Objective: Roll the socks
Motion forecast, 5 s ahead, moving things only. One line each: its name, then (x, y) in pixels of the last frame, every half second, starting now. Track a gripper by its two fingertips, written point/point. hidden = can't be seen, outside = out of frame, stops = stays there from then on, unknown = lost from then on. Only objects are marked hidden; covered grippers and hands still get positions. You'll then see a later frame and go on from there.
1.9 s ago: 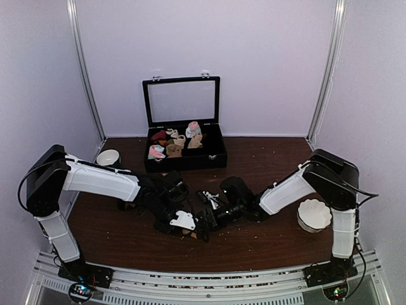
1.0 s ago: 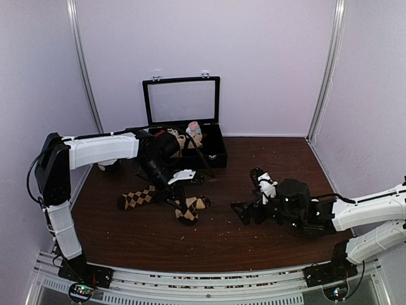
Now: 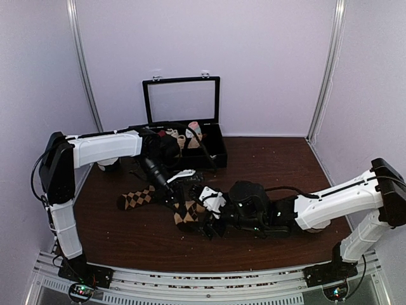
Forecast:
rolled brown argyle sock: (189, 215) (185, 216) (182, 215) (186, 209) (188, 204) (180, 203) (179, 199) (180, 196) (184, 190) (183, 191) (181, 193)
left gripper: (179, 214)/(185, 212) (175, 216)/(181, 213) (172, 212)/(177, 209) (171, 207)/(169, 198) (171, 206)/(166, 193) (172, 208)/(176, 197) (173, 208)/(179, 201) (175, 202)/(180, 197) (178, 195)/(183, 189) (177, 194)/(182, 191) (173, 194)/(179, 193)
right gripper: (209, 239)/(192, 226) (204, 228)/(188, 216) (195, 220)/(185, 211) (195, 212)/(189, 206) (198, 206)/(193, 200) (192, 204)/(188, 198) (189, 200)/(187, 195) (190, 201)/(188, 195) (187, 199)/(185, 193) (190, 201)/(185, 197) (190, 202)/(185, 198)

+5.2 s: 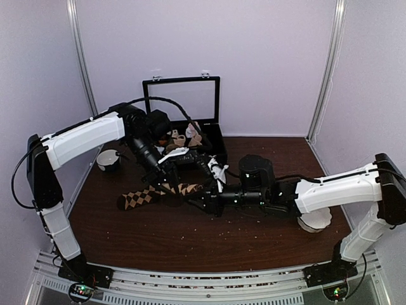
rolled brown argyle sock: (180, 193) (178, 191) (177, 191) (177, 190) (176, 189) (191, 167) (192, 159) (193, 152) (192, 149) (190, 159) (186, 175)
left gripper: (173, 194)/(178, 193) (171, 193)/(176, 191) (171, 194)/(177, 191) (172, 195)/(178, 190) (173, 196)/(178, 190) (180, 184)/(185, 178) (185, 170)/(188, 163) (184, 166)/(188, 159) (182, 165)/(187, 157) (174, 173)/(180, 163) (162, 182)/(169, 164)
right gripper: (189, 202)/(185, 197) (186, 200)/(182, 194) (185, 199)/(181, 193) (184, 198)/(181, 191) (183, 196)/(180, 189) (202, 180)/(198, 171) (215, 169)/(211, 162) (210, 169)/(206, 161) (199, 162)/(194, 151) (194, 167)/(189, 160) (191, 179)/(187, 173)

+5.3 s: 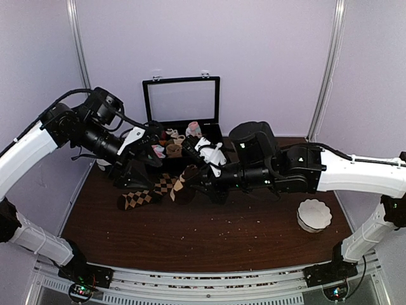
rolled brown argyle sock: (184, 186) (175, 187) (173, 188) (173, 189) (172, 189) (172, 188) (173, 186) (175, 181) (183, 154) (193, 135) (195, 140)
left gripper: (154, 187)/(162, 165) (164, 188)/(172, 170) (166, 188)/(174, 172) (168, 188)/(174, 172) (168, 188)/(174, 173) (168, 188)/(174, 173) (169, 186)/(174, 171) (173, 177)/(176, 172) (180, 151)/(183, 146) (189, 134)/(193, 130) (190, 139)/(193, 136)
right gripper: (189, 187)/(185, 182) (181, 187)/(178, 182) (179, 188)/(176, 183) (178, 189)/(174, 184) (177, 189)/(174, 184) (178, 188)/(174, 182) (180, 186)/(175, 180) (188, 187)/(183, 179) (226, 189)/(213, 171) (251, 191)/(234, 168) (252, 187)/(238, 164)

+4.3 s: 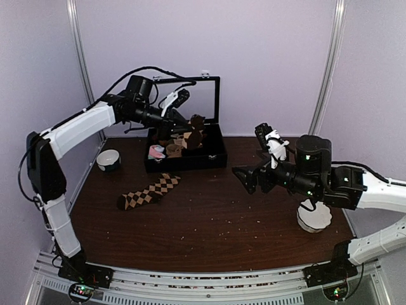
rolled brown argyle sock: (193, 133) (194, 138) (195, 142) (193, 146) (195, 148) stops
left gripper: (189, 132)/(192, 128) (190, 137)/(193, 134) (190, 140)/(193, 137) (188, 148)/(193, 143) (187, 151)/(193, 147) (185, 154)/(193, 148) (184, 155)/(193, 149) (184, 155)/(193, 149) (187, 150)/(196, 144) (175, 142)/(183, 135) (154, 146)/(162, 140)
right gripper: (250, 193)/(232, 169) (252, 188)/(236, 165) (252, 181)/(239, 157) (259, 177)/(245, 152) (261, 176)/(246, 150) (261, 177)/(246, 152) (261, 179)/(246, 154) (261, 180)/(245, 156) (256, 180)/(242, 157) (222, 157)/(216, 142) (200, 143)/(197, 134)

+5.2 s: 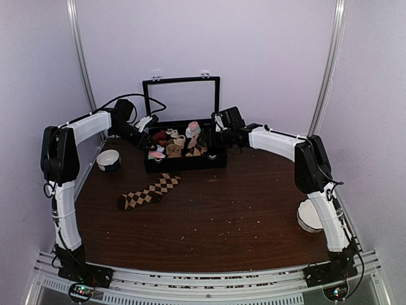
long brown argyle sock: (150, 193) (150, 193) (150, 193) (150, 193) (150, 193) (150, 193) (150, 193) (154, 197) (150, 209) (143, 218) (141, 222)
left gripper: (148, 151)/(157, 147) (137, 154)/(146, 150) (133, 156)/(141, 153) (131, 158)/(140, 155) (128, 164)/(137, 163) (117, 185)/(125, 184) (119, 202)/(125, 199) (127, 214)/(132, 210) (121, 225)/(127, 221) (110, 232)/(116, 228) (111, 232)/(117, 228)
right gripper: (201, 146)/(198, 138) (197, 148)/(194, 139) (191, 149)/(188, 141) (187, 149)/(184, 141) (188, 147)/(185, 139) (202, 137)/(197, 129) (230, 155)/(226, 142) (226, 173)/(220, 159) (193, 190)/(186, 177) (169, 200)/(161, 188) (162, 207)/(156, 196)

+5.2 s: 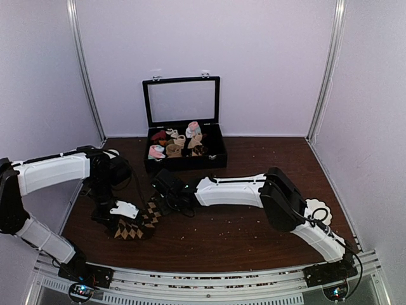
long brown argyle sock: (140, 224) (171, 228) (198, 192) (207, 193) (207, 213) (224, 180) (232, 172) (219, 219) stops
left gripper: (111, 231)/(117, 227) (130, 219)/(137, 217) (124, 178)/(134, 173) (117, 163)/(129, 155) (122, 174)/(136, 168) (129, 176)/(143, 173) (128, 173)/(142, 170) (126, 171)/(140, 168) (129, 175)/(143, 172) (139, 192)/(153, 191) (137, 194)/(152, 194)
right gripper: (159, 210)/(154, 199) (199, 221)/(193, 206) (210, 181)/(205, 170) (203, 185)/(198, 177) (201, 206)/(194, 199) (223, 169)/(218, 163) (226, 171)/(220, 165) (202, 237)/(194, 231) (227, 203)/(216, 189) (231, 194)/(226, 183) (229, 201)/(224, 187)

